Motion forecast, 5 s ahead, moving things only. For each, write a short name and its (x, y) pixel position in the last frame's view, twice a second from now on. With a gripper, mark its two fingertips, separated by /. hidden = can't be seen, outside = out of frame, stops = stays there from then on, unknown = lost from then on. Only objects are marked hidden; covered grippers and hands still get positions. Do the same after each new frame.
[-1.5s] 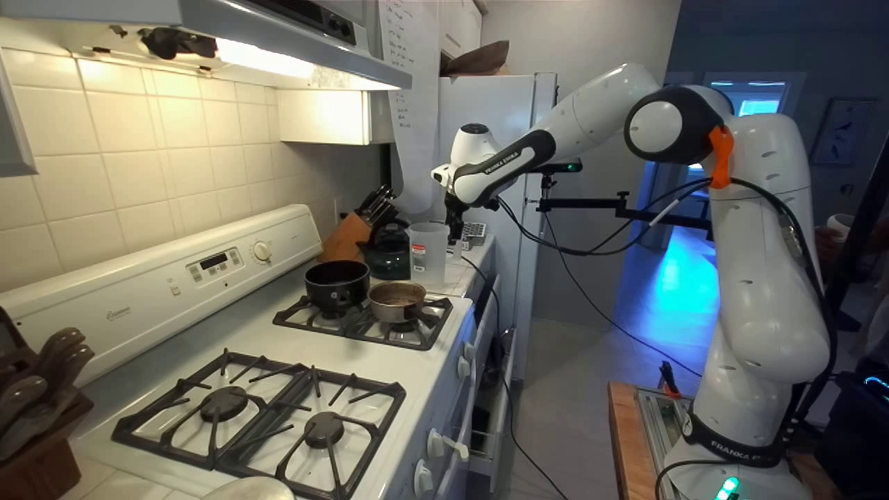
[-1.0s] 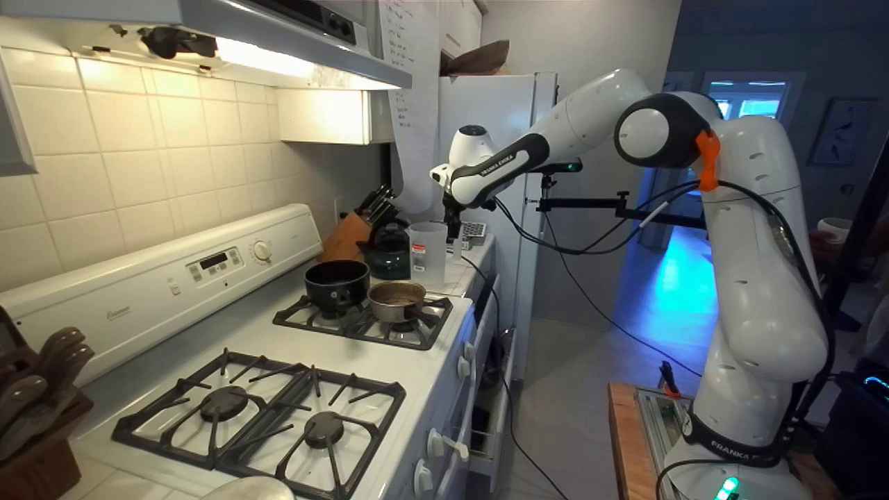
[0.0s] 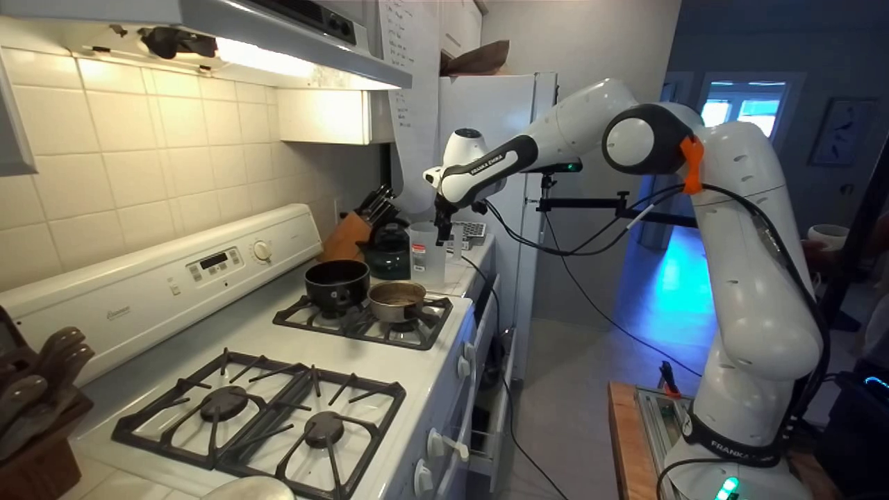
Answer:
translucent plastic measuring jug: (431, 256) (433, 255) (435, 255) (438, 254) (438, 254) (437, 254) (436, 252) (436, 255) (443, 259) stops
gripper: (437, 227)/(439, 245) (435, 234)/(436, 244) (436, 239)/(436, 240) (437, 240)/(437, 241) (438, 240)/(438, 241) (436, 237)/(436, 238) (433, 234)/(433, 234) (434, 237)/(434, 238) (443, 240)/(443, 241) (449, 243)/(449, 243) (442, 247)/(442, 248)

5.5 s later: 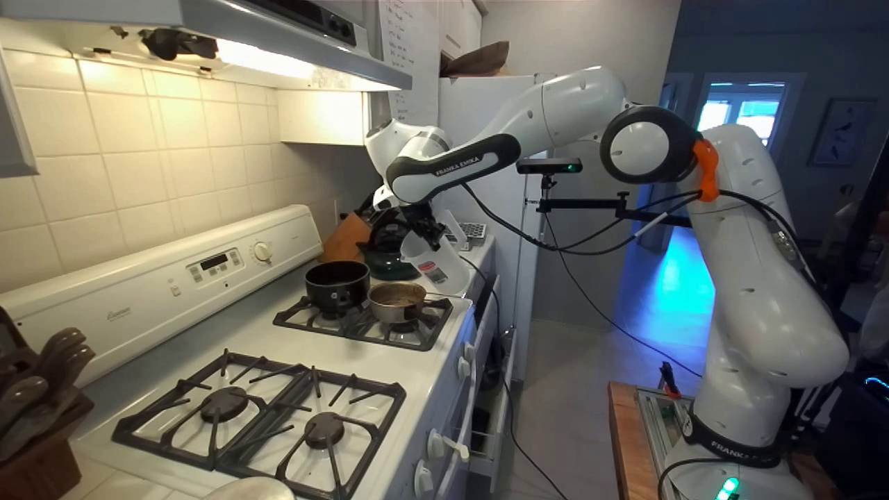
translucent plastic measuring jug: (439, 257) (435, 252) (430, 249) (425, 250) (421, 251) (420, 251) (418, 252) (414, 253) (412, 253) (411, 254) hidden
gripper: (436, 247)/(437, 247) (435, 241)/(436, 241) (432, 239)/(434, 240) (427, 241)/(429, 241) (423, 243)/(425, 243) (423, 243)/(424, 243) (422, 246)/(423, 246) (418, 244)/(419, 244) (412, 244)/(413, 244) stops

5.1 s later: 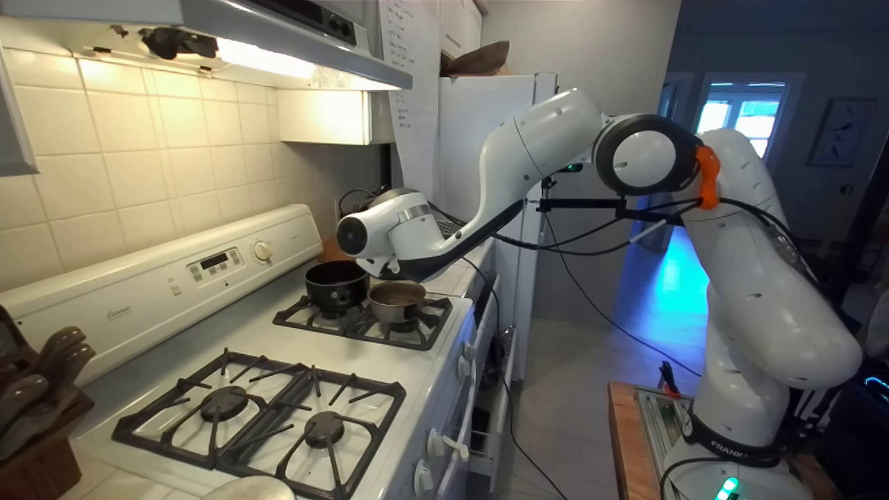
gripper: (412, 238)/(413, 238) (415, 237)/(416, 237) (421, 238)/(422, 238) (433, 239)/(435, 239) (441, 246)/(442, 246) stops

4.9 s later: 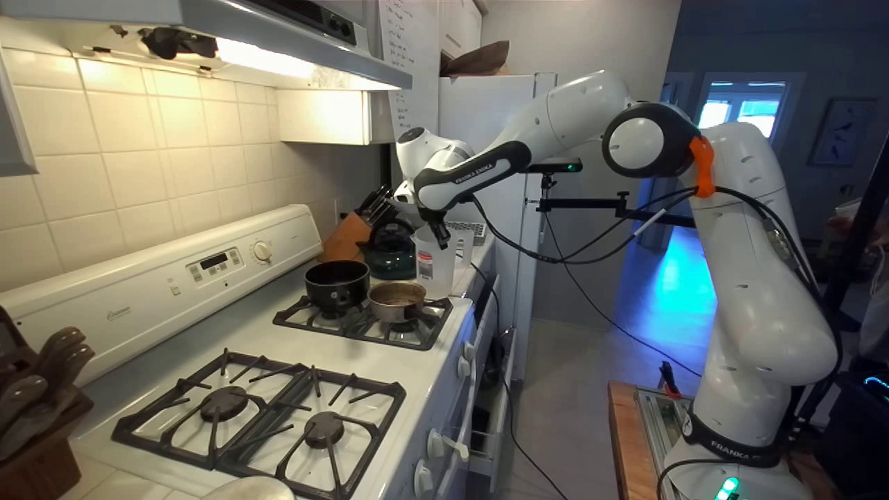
gripper: (444, 246)/(444, 247) (444, 246)/(445, 247) (444, 245)/(445, 246) (445, 246)/(445, 246) (445, 246)/(445, 247) (441, 238)/(445, 246) (437, 227)/(446, 244) (437, 224)/(447, 240) (430, 221)/(443, 237) (438, 226)/(453, 241) (447, 226)/(465, 239)

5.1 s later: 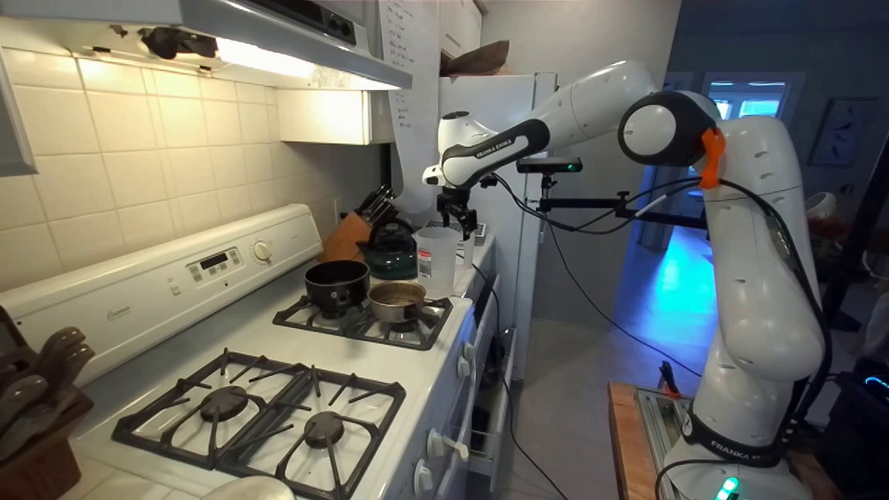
translucent plastic measuring jug: (438, 261) (438, 261) (438, 261) (438, 261) (438, 261) (438, 261) (436, 261) (430, 262) (424, 260) (420, 260) (416, 261)
gripper: (448, 226)/(466, 239) (447, 229)/(469, 239) (448, 233)/(471, 242) (447, 238)/(471, 246) (445, 238)/(470, 245) (450, 242)/(463, 246) (454, 244)/(455, 244) (446, 241)/(448, 242) (438, 236)/(440, 236) (431, 238)/(432, 238) (426, 239)/(428, 239)

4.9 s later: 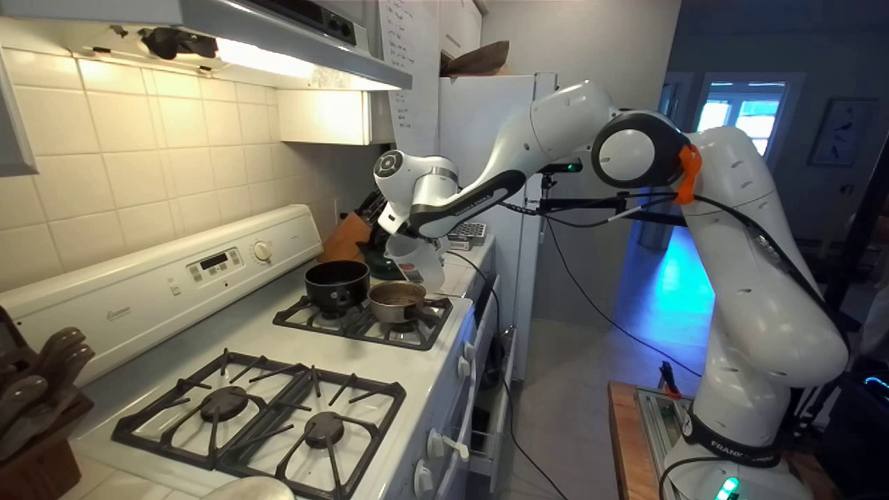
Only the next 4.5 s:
gripper: (428, 239)/(429, 239) (421, 242)/(423, 241) (419, 241)/(420, 240) (417, 236)/(418, 235) stops

